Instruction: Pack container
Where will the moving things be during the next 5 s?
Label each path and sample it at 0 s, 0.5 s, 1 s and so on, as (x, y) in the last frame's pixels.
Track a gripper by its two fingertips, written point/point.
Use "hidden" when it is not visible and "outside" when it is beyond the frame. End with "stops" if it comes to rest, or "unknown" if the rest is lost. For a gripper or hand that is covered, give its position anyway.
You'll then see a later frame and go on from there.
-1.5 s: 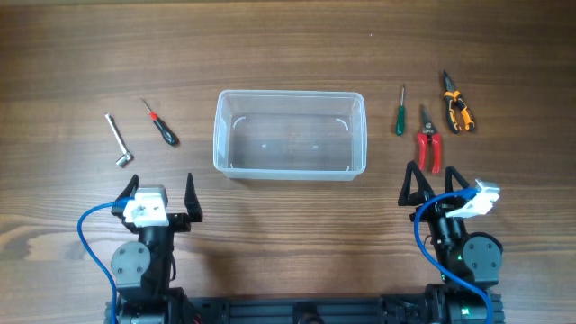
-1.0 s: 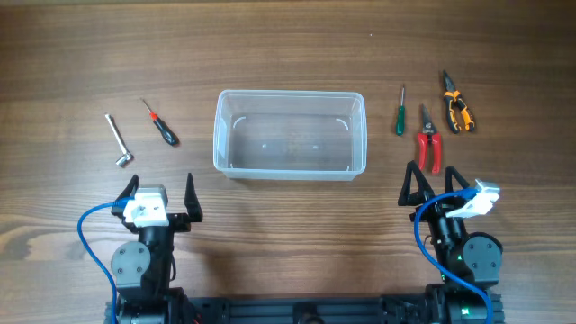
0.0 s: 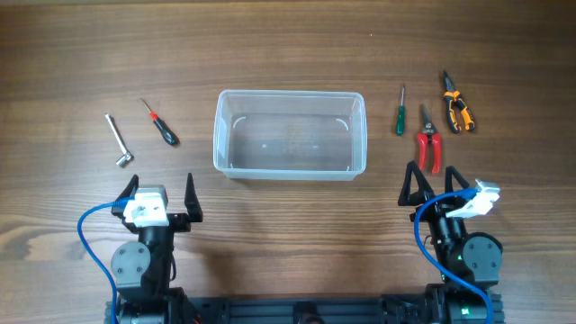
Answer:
robot's right gripper: (412, 163)/(447, 167) (411, 163)/(444, 168) (419, 125)/(460, 132) (411, 46)/(460, 52) (414, 91)/(462, 89) (399, 108)/(439, 113) (390, 105)/(426, 112) (387, 112)/(416, 115) (384, 121)/(412, 124) (388, 119)/(408, 122) (395, 121)/(405, 122)

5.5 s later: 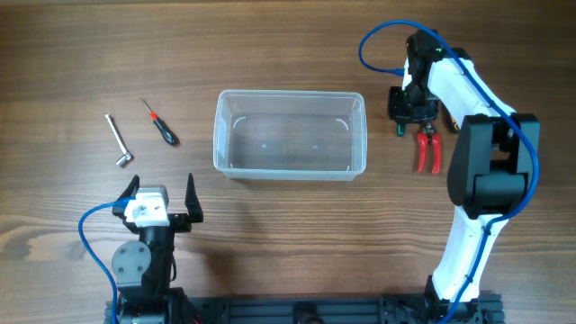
green screwdriver: (401, 112) (407, 66) (410, 38) hidden hidden (280, 156) (278, 160) stops
robot's right gripper: (399, 120)/(402, 120) (417, 69)/(420, 69) (383, 78)/(386, 76) (306, 127)/(307, 123) (288, 147)/(289, 144) (290, 163)/(293, 152) (285, 153)/(292, 142) (391, 89)/(423, 82) (447, 99)/(480, 101) (423, 147)/(446, 150) (421, 147)/(442, 149)

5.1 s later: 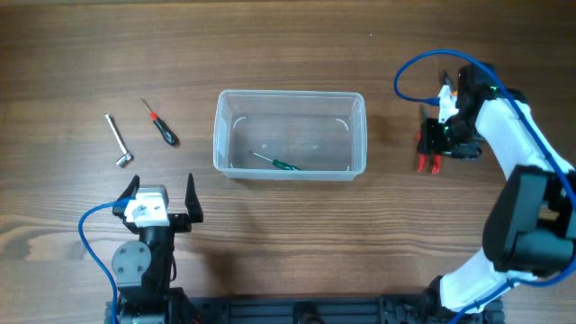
robot's right gripper: (419, 150)/(440, 152) (416, 151)/(437, 153) (411, 154)/(440, 156) (421, 127)/(448, 135) (399, 119)/(425, 128) (398, 122)/(423, 131) (402, 124)/(427, 134) (398, 144)/(423, 153) (397, 141)/(422, 150) (405, 142)/(421, 148) (412, 146)/(417, 148)

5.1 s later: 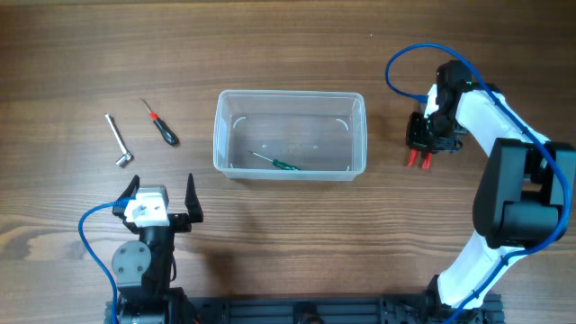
red-handled snips: (421, 137) (427, 117) (406, 77) (349, 79) (297, 123) (289, 140) stops
robot's right gripper: (414, 147)/(415, 148) (415, 141)/(417, 142) (428, 59)/(430, 58) (337, 97)/(338, 96) (303, 142)/(303, 140) (298, 150)/(299, 147) (293, 159)/(302, 135) (306, 75)/(324, 61) (451, 60)/(478, 58) (443, 102)/(463, 102) (447, 104)/(463, 104)

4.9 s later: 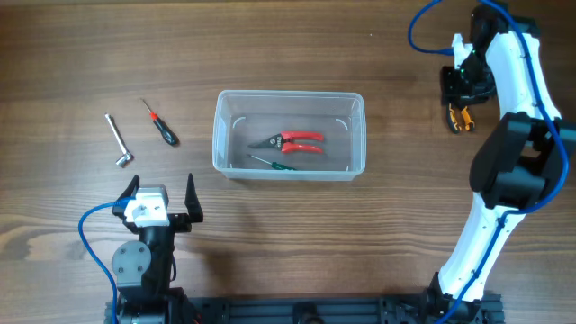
orange and black pliers: (457, 104) (457, 104) (457, 104) (457, 104) (455, 103) (451, 101) (449, 98) (450, 95) (439, 89) (385, 71) (342, 56)
robot's right gripper: (444, 103)/(460, 103) (456, 107)/(472, 108) (446, 124)/(461, 125) (436, 120)/(459, 120) (425, 114)/(447, 113) (429, 112)/(443, 112) (434, 111)/(436, 111) (434, 111)/(437, 111) (441, 99)/(444, 99) (421, 56)/(425, 55) (315, 91)/(317, 88)

